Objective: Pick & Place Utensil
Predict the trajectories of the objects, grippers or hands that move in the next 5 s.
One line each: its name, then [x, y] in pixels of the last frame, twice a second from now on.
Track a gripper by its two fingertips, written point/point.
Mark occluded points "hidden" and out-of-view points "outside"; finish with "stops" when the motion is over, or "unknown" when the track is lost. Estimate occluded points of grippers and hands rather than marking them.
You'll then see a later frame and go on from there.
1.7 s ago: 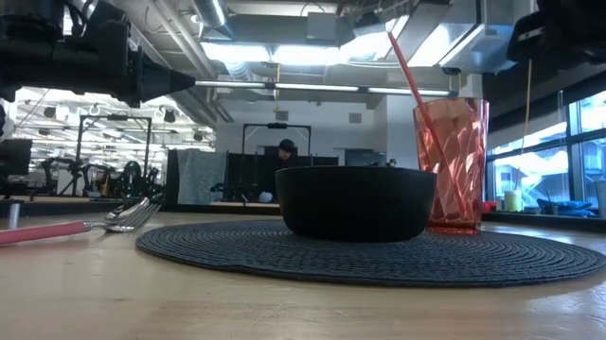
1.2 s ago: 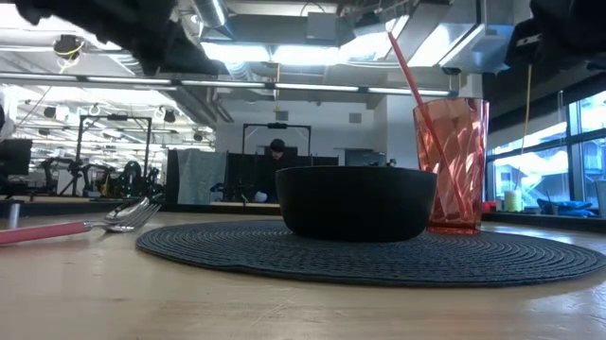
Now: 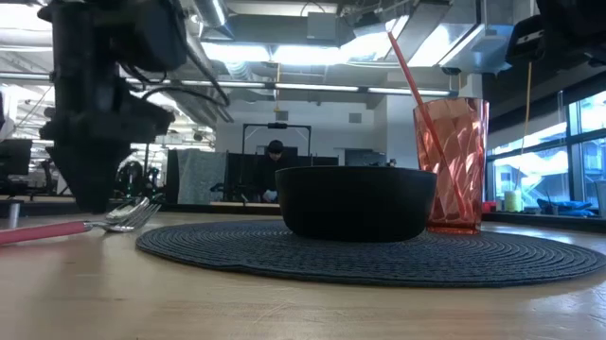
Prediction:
orange-handled spoon: [83, 220] [83, 220] [87, 220] [111, 204] [185, 116] [264, 122] [314, 137] [330, 156] [333, 175] [335, 186] [336, 189]
robot's left gripper: [89, 209]/[100, 215] [72, 227]/[82, 236] [76, 238]/[83, 242] [95, 227]/[95, 227] [195, 125]/[195, 125] [285, 112]/[285, 113] [313, 143]/[313, 143] [329, 154]/[329, 154] [334, 173]/[334, 173] [330, 185]/[328, 186] [334, 165]/[320, 171]
robot's right gripper: outside outside [541, 4]/[539, 5] [541, 4]/[539, 5] [541, 5]/[539, 5] [541, 9]/[539, 9] stops

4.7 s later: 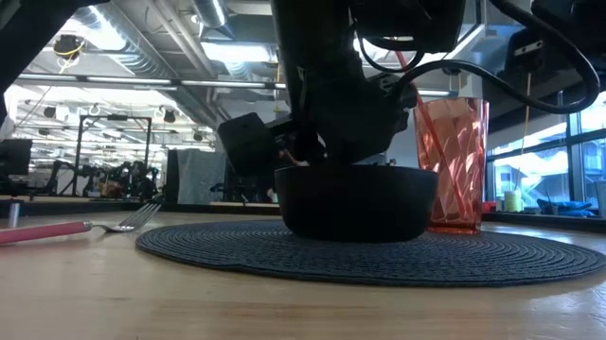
pink-handled fork: [74, 227] [74, 227] [74, 227] [74, 227] [74, 227] [74, 227] [74, 225] [74, 221] [75, 218] [119, 149] [203, 115]
robot's left gripper: [334, 181]/[326, 184] [325, 104]/[313, 112] [257, 29]/[253, 27] [160, 151]/[160, 151] [135, 178]/[140, 172] [105, 207]/[117, 195] [81, 233]/[93, 231] [62, 245]/[65, 247] [62, 242]/[62, 243] [143, 134]/[143, 134] [236, 133]/[237, 133]

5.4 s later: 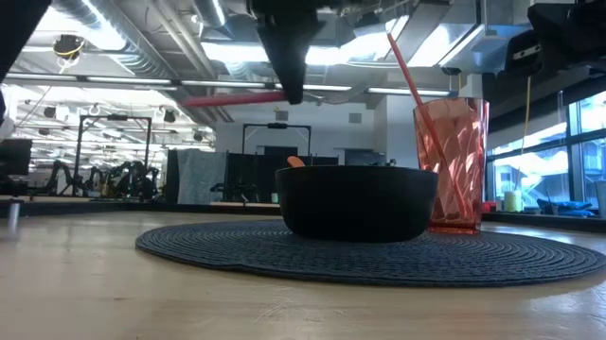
pink-handled fork: [276, 96] [309, 141] [343, 107] hidden hidden hidden hidden [353, 192] stops
robot's left gripper: [293, 103]/[294, 104] [311, 143]/[311, 145] [335, 107]/[333, 111] [348, 123]/[345, 125] [346, 156]/[342, 158] [354, 175]/[350, 177] [356, 177]/[346, 180] [363, 139]/[352, 143] [271, 58]/[270, 59] [268, 36]/[268, 36] [184, 7]/[184, 7]
robot's right gripper: [536, 18]/[534, 19] [536, 21]/[534, 22] [535, 22]/[534, 23] [536, 25]/[534, 26] [535, 25]/[534, 26] [536, 25]/[534, 26] [536, 25]/[534, 26] [536, 25]/[534, 26] [533, 23]/[531, 24] [514, 13]/[513, 13] [510, 30]/[509, 30]

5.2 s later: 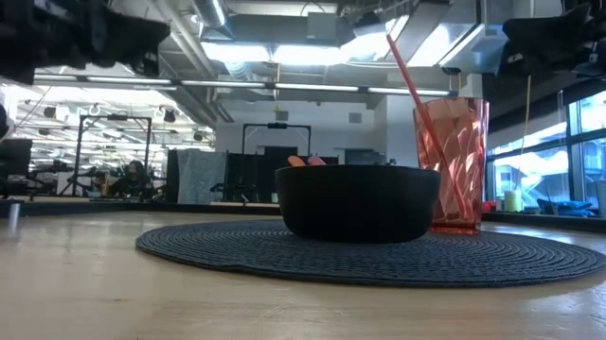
robot's left gripper: [171, 27]/[171, 27] [143, 34]/[143, 34] [136, 73]/[136, 73] [142, 77]/[142, 77] stops
robot's right gripper: [510, 31]/[510, 31] [510, 30]/[509, 31] [489, 59]/[489, 59] [496, 75]/[492, 77] stops

